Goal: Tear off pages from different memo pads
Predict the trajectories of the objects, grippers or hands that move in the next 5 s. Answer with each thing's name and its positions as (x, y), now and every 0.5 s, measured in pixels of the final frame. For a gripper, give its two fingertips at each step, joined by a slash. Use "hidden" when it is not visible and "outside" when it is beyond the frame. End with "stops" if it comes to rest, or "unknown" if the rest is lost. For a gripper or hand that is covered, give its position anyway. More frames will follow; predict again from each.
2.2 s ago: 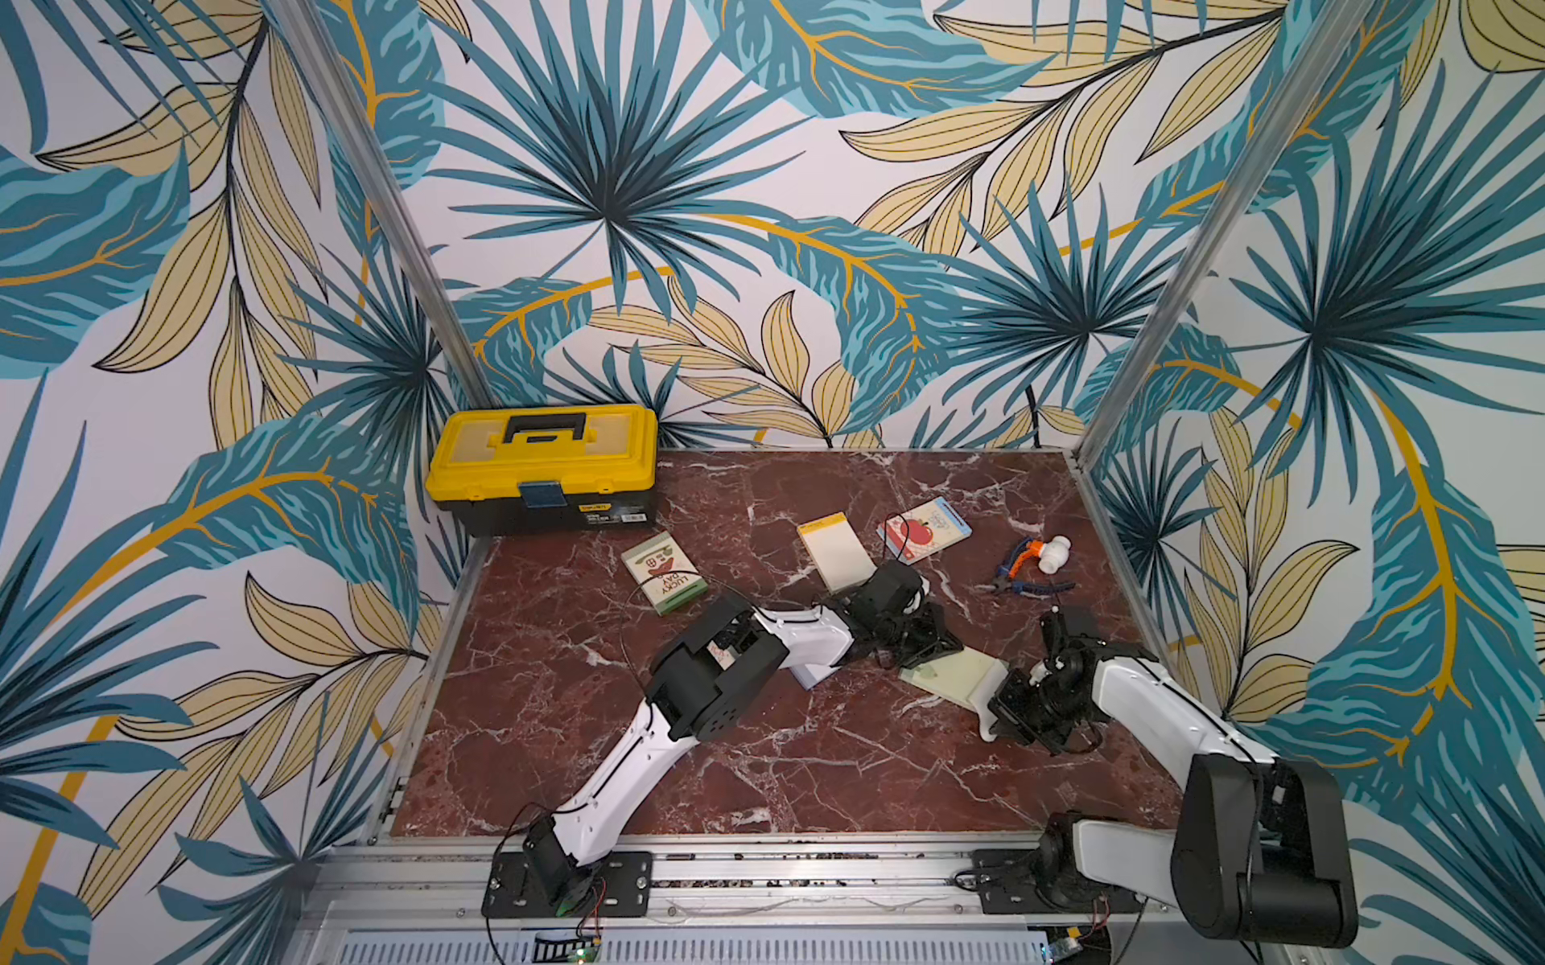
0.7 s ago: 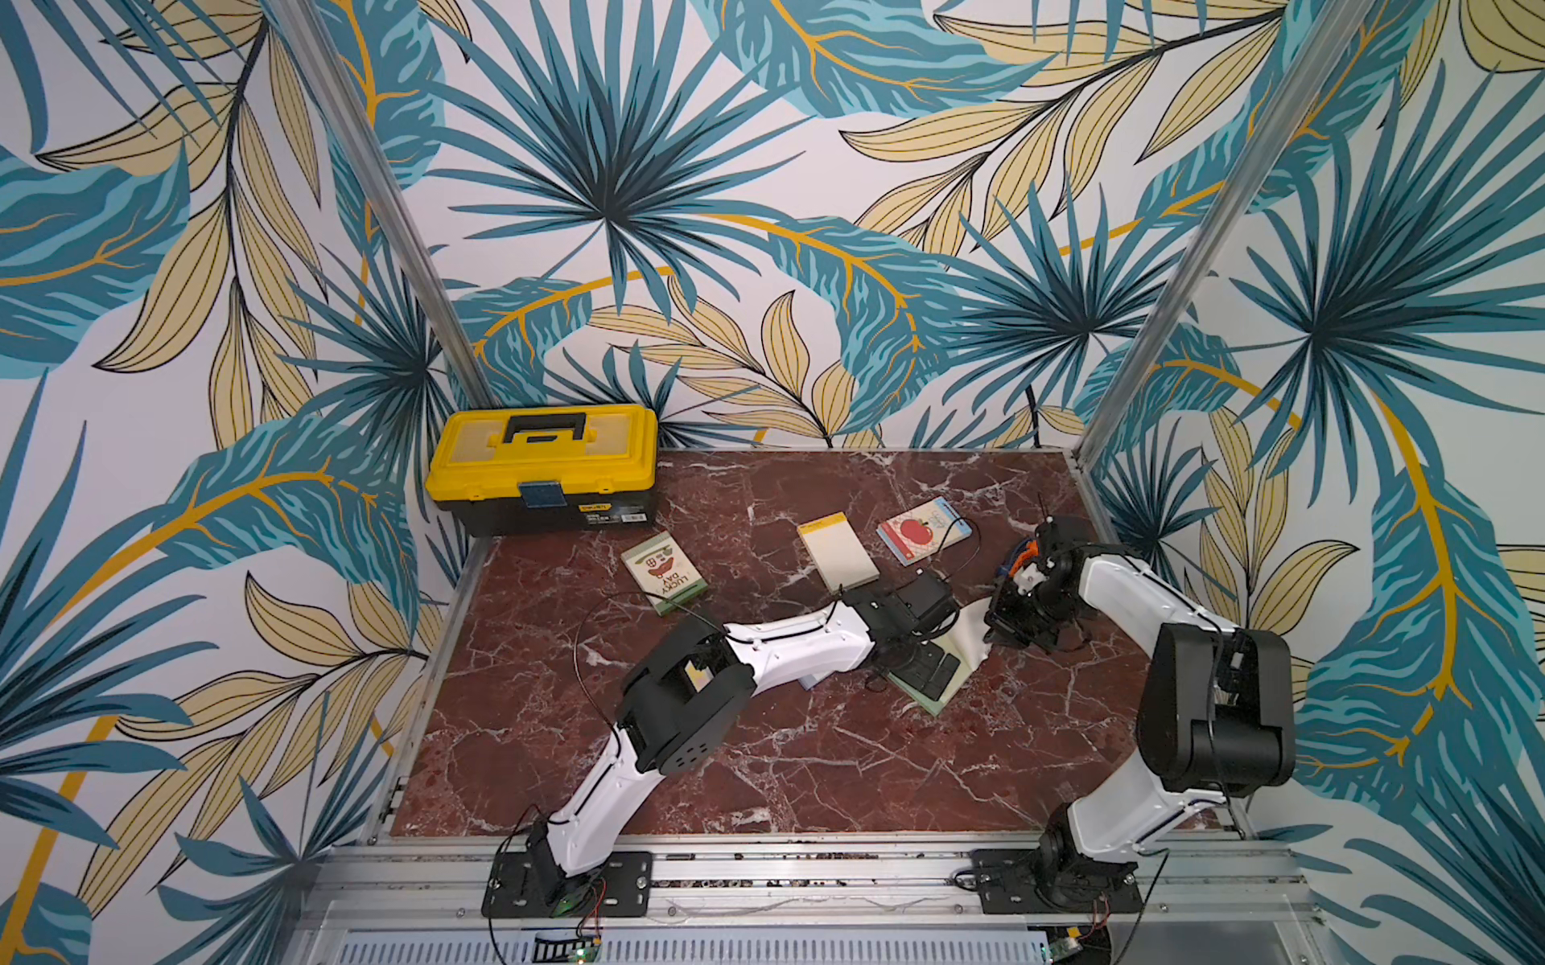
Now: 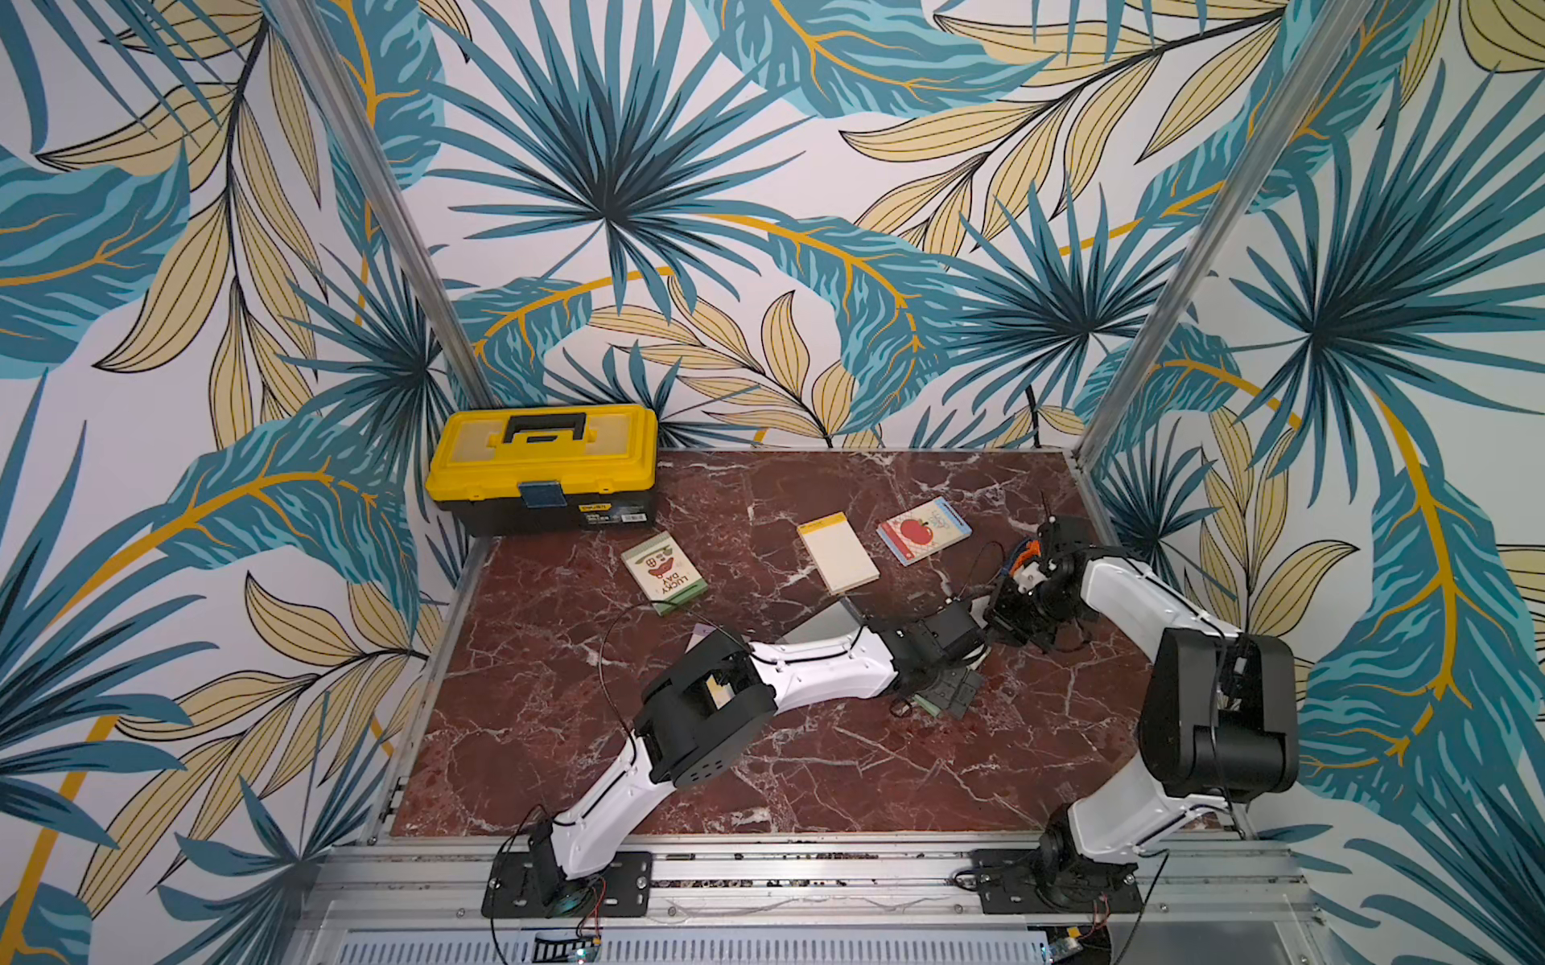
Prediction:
green memo pad: (944, 671) (946, 671) (949, 673) (942, 675) (939, 675) (949, 675) (958, 671) (964, 676) (969, 682) (953, 645) (932, 598)
cream memo page: (968, 634) (973, 634) (975, 634) (968, 650) (961, 659) (970, 661) (978, 659) (980, 661) (982, 663) (967, 629) (949, 586)
left gripper: (980, 678)/(961, 712) (975, 673)/(956, 709) (978, 678)/(961, 717) (960, 659)/(951, 694) (915, 637)/(915, 661) (939, 644)/(942, 666) (946, 651)/(951, 671) (958, 656)/(965, 677) (970, 660)/(980, 684) (952, 636)/(959, 654) (927, 606)/(929, 615)
right gripper: (985, 618)/(985, 632) (990, 627)/(987, 642) (990, 627)/(985, 642) (989, 644)/(984, 661) (987, 661)/(980, 678) (992, 659)/(990, 675) (997, 656)/(997, 668) (996, 655)/(997, 666) (995, 654)/(997, 664) (980, 628)/(982, 637) (961, 596)/(963, 603)

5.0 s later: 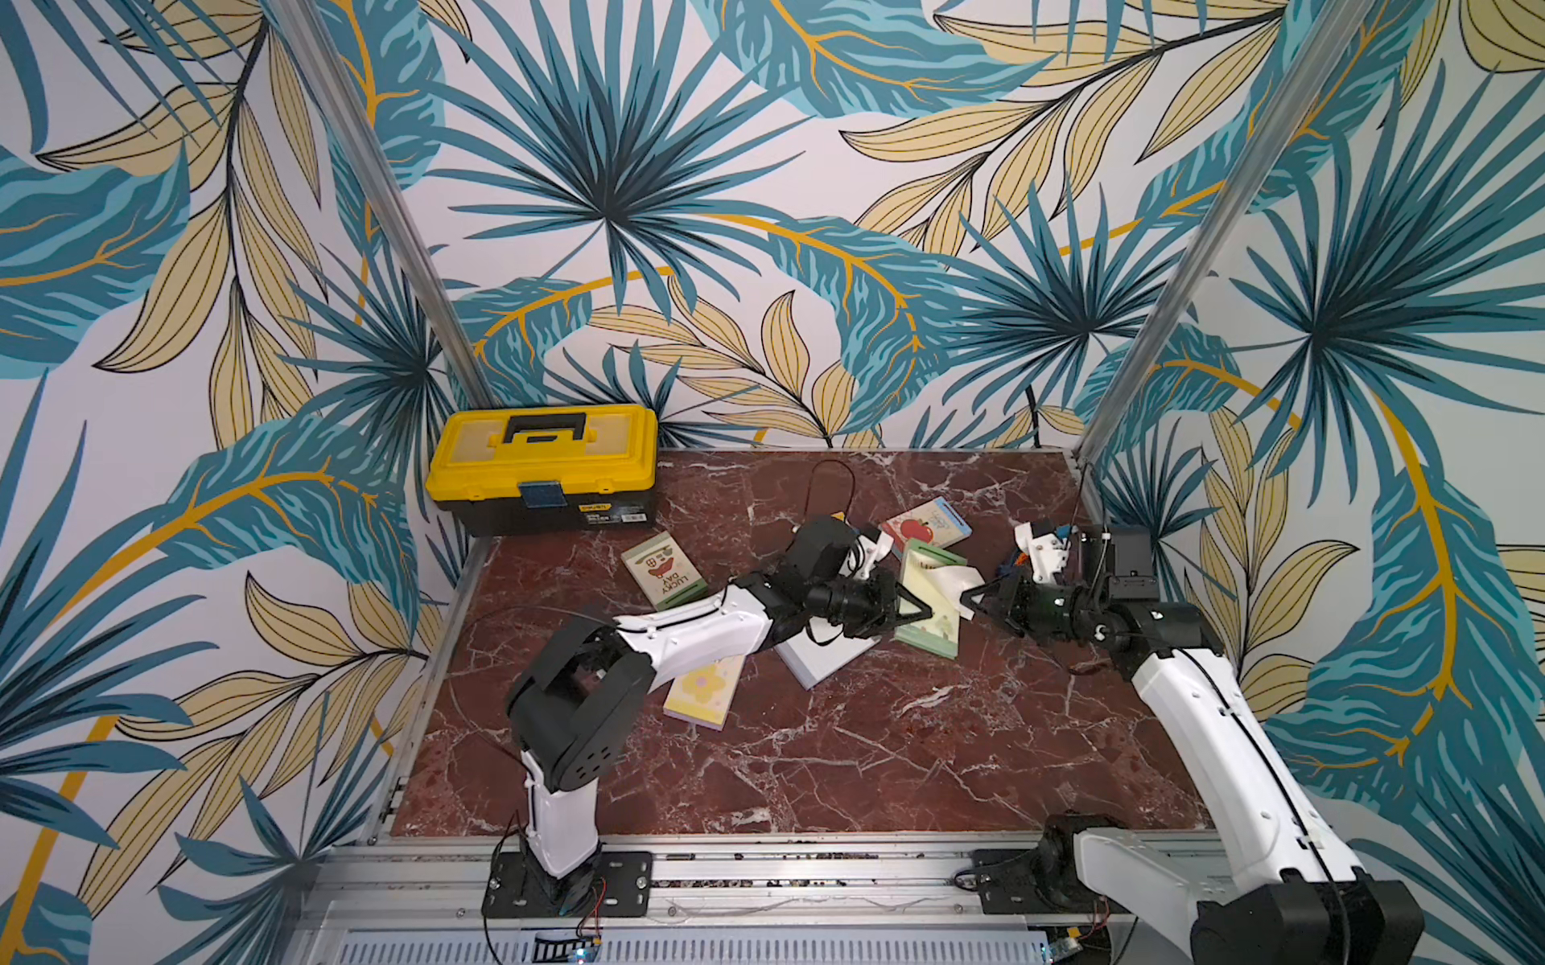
green memo pad: (932, 598) (903, 569) (872, 567) (829, 537) (732, 531) (636, 581) (608, 626) (608, 646) stops
cream memo page: (949, 586) (929, 531) (912, 531) (943, 503) (958, 555) (945, 630) (929, 659) stops
left gripper: (927, 606)/(929, 615) (903, 581)/(903, 591) (872, 584)/(872, 591) (829, 554)/(829, 561) (742, 544)/(740, 553) (646, 588)/(645, 595) (610, 613)/(613, 623) (590, 594)/(606, 614) (640, 600)/(655, 626) (691, 627)/(708, 662) (701, 625)/(718, 663)
right gripper: (961, 596)/(963, 603) (944, 540)/(946, 548) (934, 533)/(937, 540) (956, 525)/(959, 532) (968, 578)/(971, 585) (979, 627)/(990, 644) (975, 622)/(999, 651) (925, 608)/(949, 630) (845, 611)/(866, 634) (761, 637)/(778, 660) (736, 649)/(755, 666)

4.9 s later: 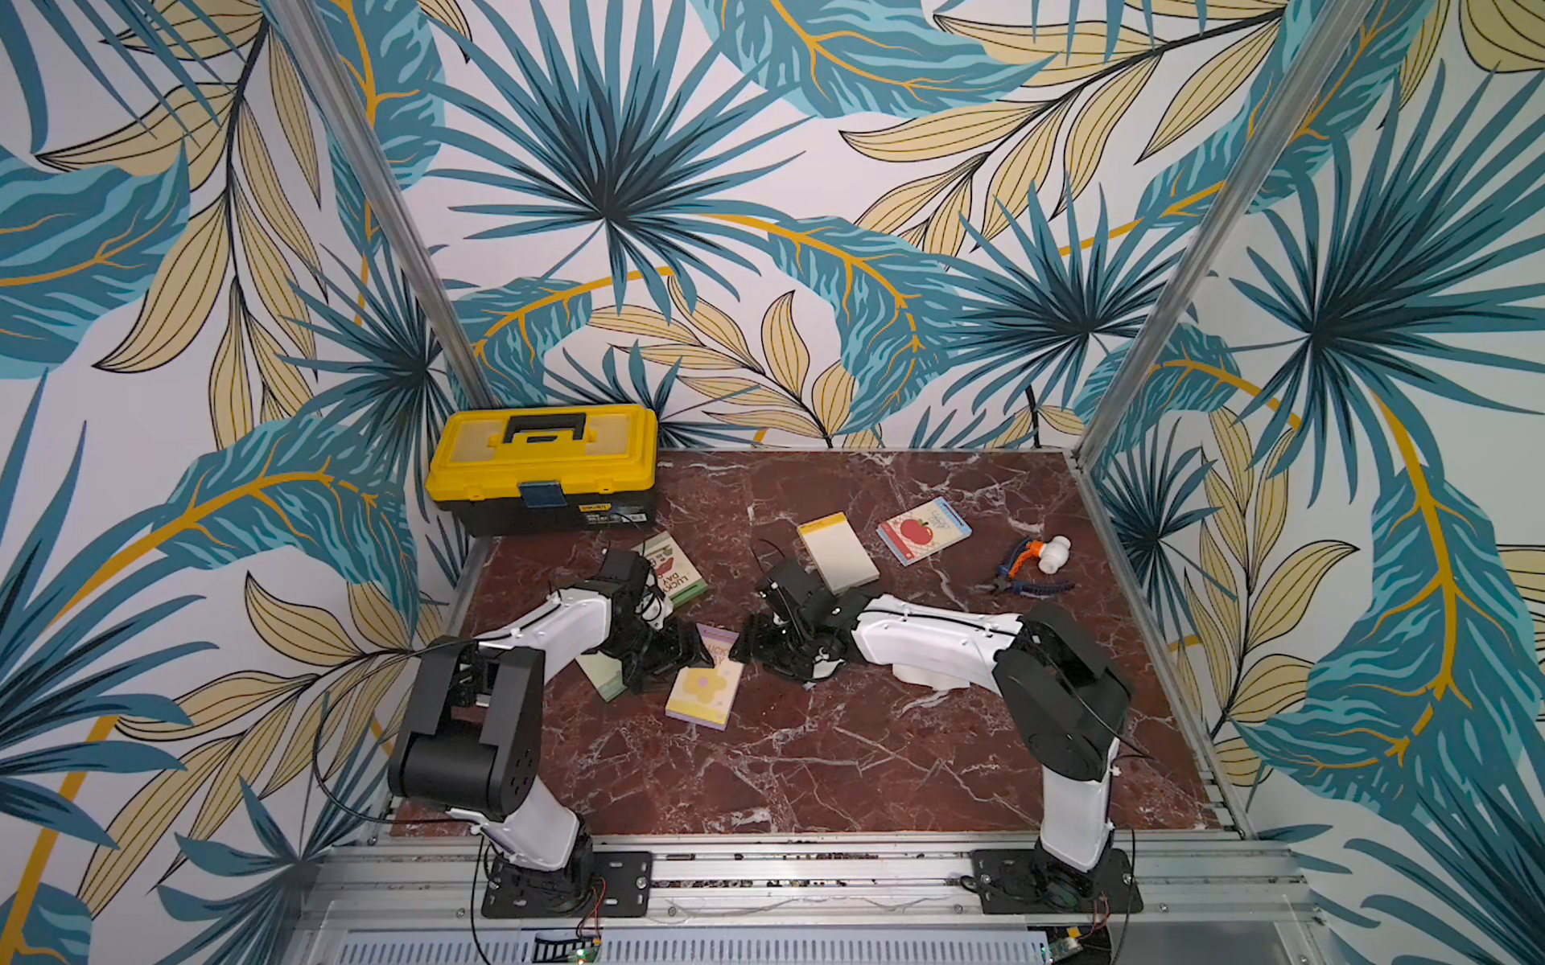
yellow and pink memo pad: (707, 675) (750, 653) (772, 642) (772, 642) (772, 648) (765, 670) stops
white memo pad with blue border: (828, 642) (841, 640) (847, 639) (847, 639) (848, 640) (864, 658) stops
left gripper: (695, 627)/(712, 666) (739, 613)/(753, 647) (757, 605)/(772, 635) (747, 662)/(759, 683) (754, 668)/(765, 690) (722, 665)/(729, 692) (684, 651)/(695, 674) (676, 659)/(690, 677) stops
right gripper: (731, 649)/(751, 666) (763, 649)/(785, 667) (778, 639)/(802, 660) (782, 571)/(811, 578) (783, 596)/(813, 604) (797, 632)/(810, 656) (789, 638)/(813, 653) (710, 654)/(747, 661) (698, 665)/(738, 672) stops

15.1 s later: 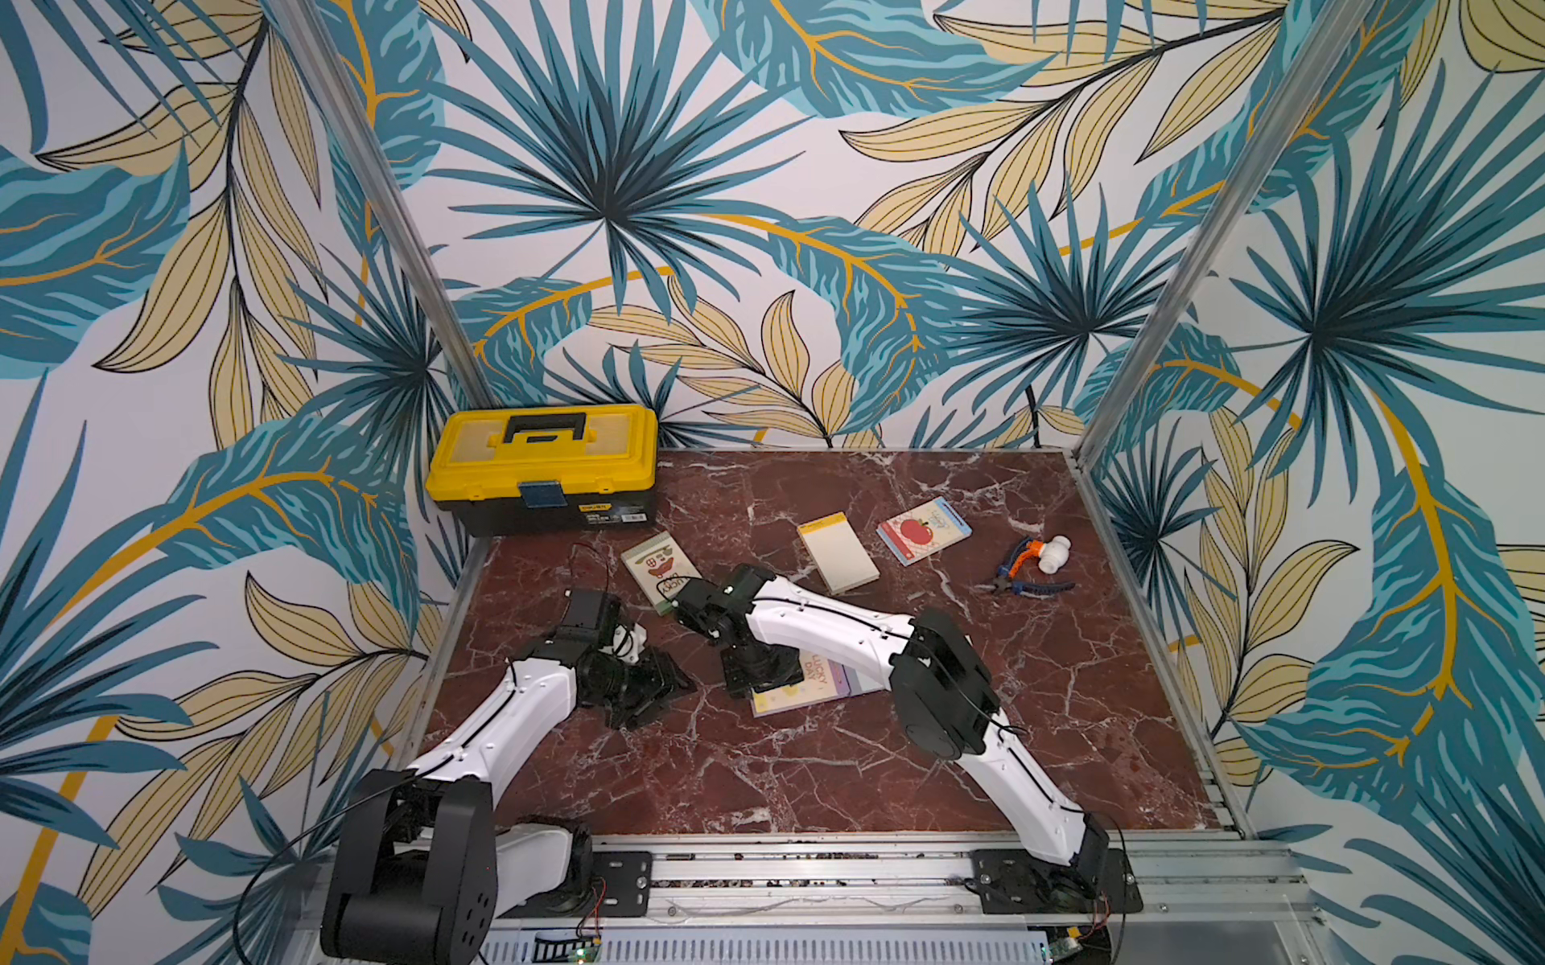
left gripper: (678, 666)/(695, 685) (681, 668)/(698, 688) (705, 678)/(719, 700) (729, 671)/(741, 692) (744, 666)/(758, 688) (750, 668)/(765, 686) (757, 666)/(771, 684) stops
right gripper: (734, 695)/(768, 688) (734, 692)/(768, 685) (748, 683)/(782, 675) (760, 683)/(794, 675) (763, 680)/(799, 673) (766, 680)/(802, 675) stops

